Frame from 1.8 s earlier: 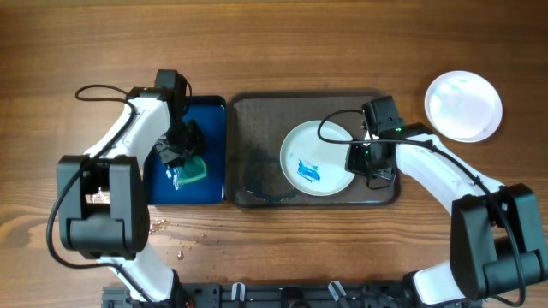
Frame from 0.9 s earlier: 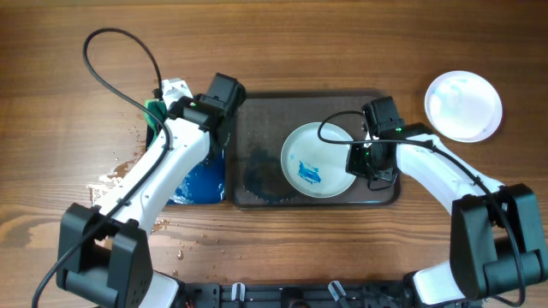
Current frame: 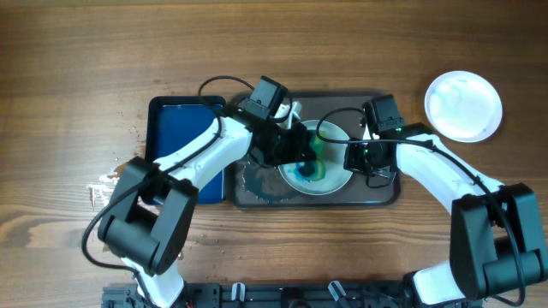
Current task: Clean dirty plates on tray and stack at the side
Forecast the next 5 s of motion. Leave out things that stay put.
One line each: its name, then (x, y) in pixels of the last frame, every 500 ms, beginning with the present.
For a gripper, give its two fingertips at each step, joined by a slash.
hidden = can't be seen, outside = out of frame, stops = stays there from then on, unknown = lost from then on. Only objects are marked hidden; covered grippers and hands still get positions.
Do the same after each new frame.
white plate with blue stain: (316, 157) (315, 159) (315, 159) (316, 161) (316, 165) (318, 163) (315, 164) (314, 164) (314, 164) (313, 157) (290, 141)
green sponge: (313, 159) (320, 164) (305, 162) (325, 156) (309, 175) (329, 163) (270, 145) (201, 152) (187, 151) (185, 147) (185, 147)
robot's left gripper: (313, 156)/(314, 156) (319, 167)/(320, 167) (306, 164)/(306, 164) (323, 162)/(323, 162) (309, 180)/(309, 180) (328, 165)/(328, 165) (279, 150)/(279, 150) (180, 145)/(180, 145) (160, 154)/(196, 133) (133, 174)/(179, 152) (133, 171)/(179, 149)
robot's right gripper: (352, 165)/(353, 166) (351, 170)/(352, 170) (351, 171)/(351, 171) (353, 174)/(353, 174) (352, 176)/(352, 176) (354, 175)/(354, 175) (352, 175)/(352, 175) (352, 175)/(352, 175) (352, 176)/(352, 176) (352, 152)/(352, 152) (343, 170)/(343, 170)

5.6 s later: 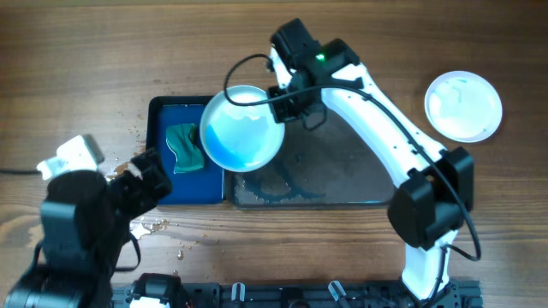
white plate with blue stain: (242, 128) (214, 120) (195, 110) (191, 105) (186, 109) (185, 104) (194, 109) (276, 79) (387, 47) (427, 42) (427, 43)
robot's left gripper: (107, 179)/(154, 152) (90, 196)/(138, 168) (91, 200)/(139, 173) (91, 201)/(139, 174) (91, 201)/(139, 174) (92, 205)/(140, 178) (92, 204)/(140, 177) (93, 205)/(141, 178) (97, 200)/(145, 172) (118, 179)/(164, 151) (136, 164)/(180, 138)
robot's right gripper: (280, 114)/(280, 114) (239, 90)/(239, 89) (204, 74)/(204, 74) (172, 81)/(172, 81) (169, 84)/(169, 84) (178, 72)/(178, 72) (193, 73)/(193, 73) (282, 70)/(282, 70) (495, 85)/(495, 85) (412, 71)/(433, 81) (379, 74)/(398, 71)

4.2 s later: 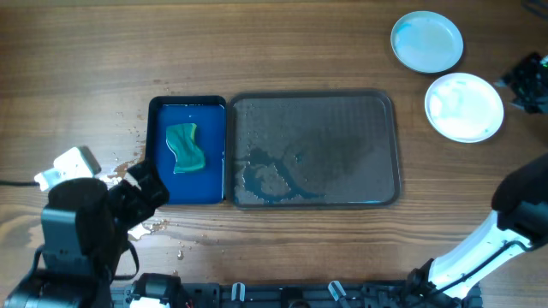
white plate with blue stain: (426, 42) (427, 43) (427, 43) (427, 47) (430, 52) (459, 56) (471, 88) (468, 112) (469, 115) hidden hidden
robot's left gripper: (102, 193)/(149, 164) (125, 174)/(171, 148) (137, 161)/(181, 136) (139, 161)/(183, 136) (140, 161)/(183, 136) (140, 160)/(183, 135) (143, 159)/(186, 135) (147, 160)/(190, 135) (147, 160)/(190, 135) (122, 142)/(174, 129) (73, 242)/(134, 232)
robot's right gripper: (499, 83)/(513, 98) (395, 77)/(415, 83) (392, 59)/(422, 54) (386, 67)/(415, 62) (396, 66)/(397, 66) (419, 27)/(419, 27) (433, 77)/(433, 77) (439, 104)/(440, 104) (421, 93)/(453, 102) (394, 44)/(431, 37) (394, 86)/(443, 68)

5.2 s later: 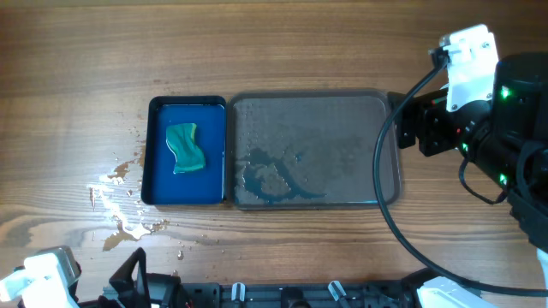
robot's left gripper: (80, 262)/(141, 250) (81, 266)/(142, 254) (81, 266)/(141, 254) (81, 266)/(141, 254) (80, 266)/(141, 254) (80, 266)/(141, 254) (80, 266)/(141, 254) (80, 266)/(141, 254) (80, 266)/(141, 254) (80, 266)/(141, 254) (107, 176)/(160, 174)
robot's right gripper: (390, 96)/(450, 76) (396, 103)/(462, 82) (396, 125)/(460, 105) (430, 113)/(504, 98) (424, 168)/(490, 152) (406, 156)/(452, 143) (394, 157)/(431, 156) (388, 161)/(436, 153) stops

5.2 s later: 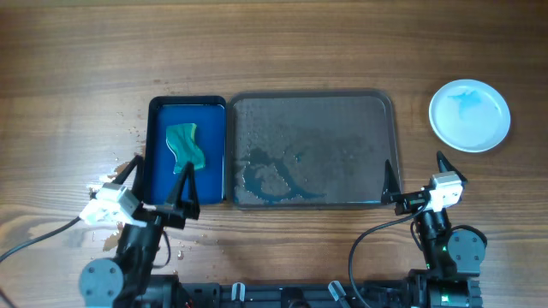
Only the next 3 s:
robot's left gripper: (142, 156)/(186, 161) (157, 151)/(195, 160) (173, 165)/(207, 167) stops

